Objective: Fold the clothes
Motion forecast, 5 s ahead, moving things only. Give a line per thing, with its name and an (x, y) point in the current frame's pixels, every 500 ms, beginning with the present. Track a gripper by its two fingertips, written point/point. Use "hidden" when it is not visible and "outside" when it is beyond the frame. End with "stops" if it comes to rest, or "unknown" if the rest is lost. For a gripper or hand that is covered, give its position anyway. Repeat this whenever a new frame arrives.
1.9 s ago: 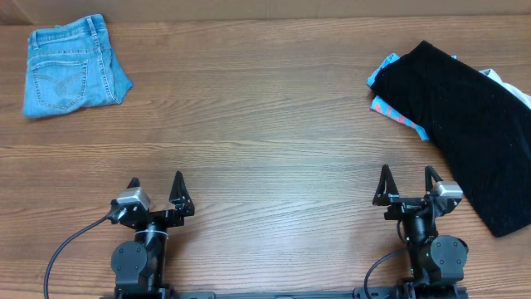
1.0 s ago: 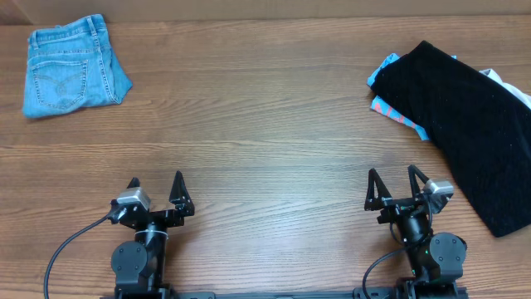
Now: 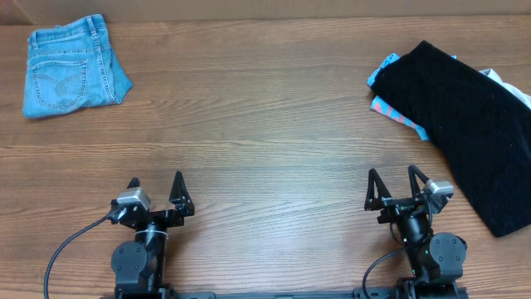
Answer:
black shorts: (471, 126) (471, 126) (471, 126) (471, 126) (471, 126) (471, 126) (471, 126) (471, 126) (471, 126) (454, 130) (386, 155)
robot's right gripper: (372, 171)/(409, 168) (372, 171)/(409, 168) (367, 173)/(404, 167) (363, 183)/(391, 160) (402, 113)/(452, 116) (423, 63)/(462, 78) (501, 85)/outside (488, 101)/(524, 125) (496, 121)/(497, 121) (439, 98)/(439, 99) (316, 122)/(316, 122)

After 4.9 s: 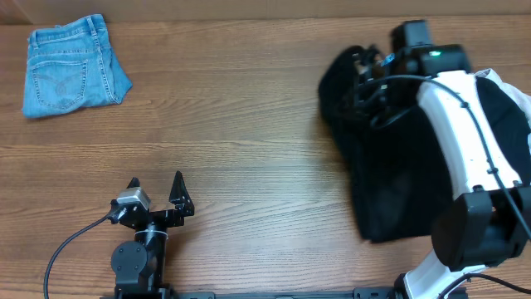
black shorts: (397, 153) (345, 162) (328, 165) stops
robot's left gripper: (138, 179)/(179, 173) (138, 179)/(179, 173) (138, 179)/(179, 173) (138, 179)/(179, 173) (148, 178)/(184, 172) (168, 166)/(202, 177) (172, 168)/(203, 177) (179, 180)/(207, 182) (173, 165)/(197, 177) (165, 131)/(198, 134) (206, 44)/(246, 55)
robot's right gripper: (332, 115)/(332, 115) (287, 133)/(302, 135) (369, 90)/(400, 111) (396, 109)/(426, 142) (391, 155)/(420, 188) (354, 174)/(371, 203) (353, 171)/(370, 200) stops

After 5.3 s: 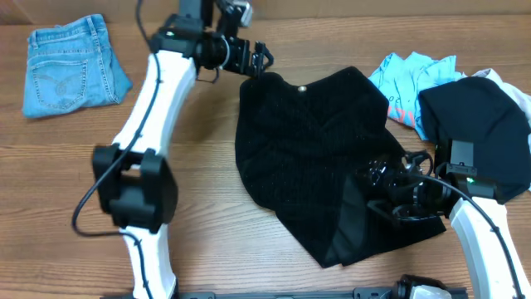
black shorts: (328, 165) (328, 165) (327, 165) (326, 165) (299, 160) (264, 154) (257, 152) stops
robot's left gripper: (238, 49)/(270, 57) (260, 82)/(285, 89) (262, 97)/(263, 98) (261, 99)/(262, 99) (236, 69)/(237, 69) (188, 76)/(189, 76) (149, 96)/(152, 96) (154, 98)/(197, 91) (165, 137)/(202, 135) (163, 157)/(196, 153) (183, 153)/(184, 153)
robot's right gripper: (352, 174)/(369, 203) (352, 174)/(369, 203) (350, 160)/(367, 190) (339, 173)/(340, 175) (358, 156)/(358, 156) (406, 143)/(406, 143) (404, 124)/(404, 124) (368, 101)/(403, 126) (382, 139)/(423, 161) (377, 148)/(416, 169) (369, 149)/(405, 168)

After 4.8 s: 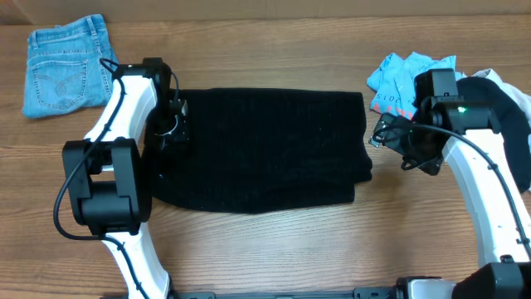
black shorts: (256, 149) (256, 149) (256, 149) (256, 149) (253, 146) (250, 143) (249, 149) (249, 161) (250, 156) (253, 139) (255, 122)
robot's left gripper: (180, 153)/(186, 153) (184, 153)/(184, 153) (184, 152)/(185, 152) (184, 153)/(185, 152) (185, 144)/(186, 144) (173, 122)/(174, 122) (157, 141)/(157, 141) (126, 164)/(127, 164) (157, 61)/(158, 61) (141, 97)/(182, 87) (147, 133)/(187, 127)
robot's right gripper: (375, 142)/(414, 162) (359, 150)/(393, 168) (345, 161)/(374, 175) (349, 168)/(354, 170) (355, 164)/(356, 165) (375, 129)/(377, 129) (399, 139)/(401, 140) (425, 144)/(427, 145) (371, 68)/(373, 69) (351, 90)/(388, 108) (339, 148)/(378, 164)

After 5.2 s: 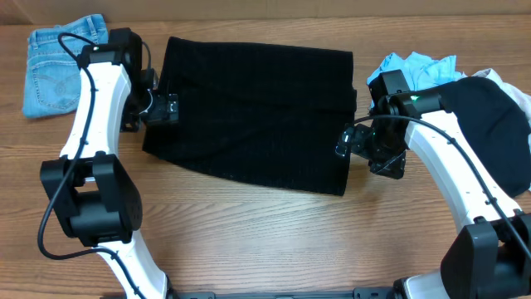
black shorts: (256, 115) (256, 115) (256, 115) (256, 115) (256, 115) (257, 117) (262, 122) (267, 132) (273, 142) (275, 138) (269, 132)
robot's left gripper: (139, 129)/(177, 123) (174, 149)/(176, 149) (174, 149)/(175, 149) (174, 149)/(175, 149) (174, 149)/(175, 149) (174, 154)/(175, 154) (164, 147)/(164, 147) (164, 166)/(164, 166) (176, 169)/(176, 169) (165, 133)/(167, 133) (166, 101)/(166, 101)
robot's right gripper: (339, 156)/(377, 172) (346, 158)/(384, 175) (324, 177)/(355, 193) (320, 181)/(344, 193) (326, 179)/(349, 190) (338, 190)/(338, 190) (373, 188)/(373, 188) (381, 197)/(381, 197) (396, 193)/(396, 193) (389, 128)/(389, 128) (365, 79)/(365, 79)

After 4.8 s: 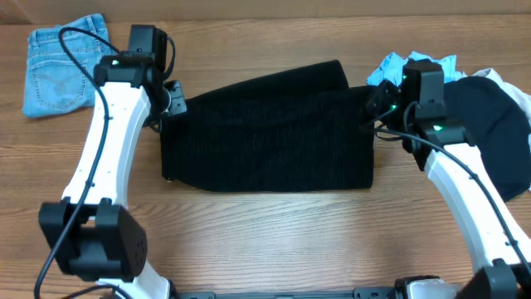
black shorts: (270, 135) (267, 128) (266, 128) (264, 128) (262, 128) (255, 129) (251, 130) (251, 130) (251, 130) (263, 132) (291, 131)
robot's left gripper: (166, 114)/(166, 114) (162, 94)/(164, 94) (159, 90)/(162, 88) (153, 85)/(174, 80) (178, 115)/(178, 115) (158, 119)/(158, 119) (147, 110)/(184, 97) (148, 112)/(185, 100) stops
robot's right gripper: (372, 95)/(372, 95) (354, 71)/(354, 71) (343, 69)/(350, 74) (355, 73)/(370, 81) (352, 104)/(364, 110) (349, 102)/(365, 109) (351, 111)/(379, 120) (344, 119)/(371, 129) (319, 130)/(343, 138) (331, 140)/(332, 141) (383, 124)/(384, 125)

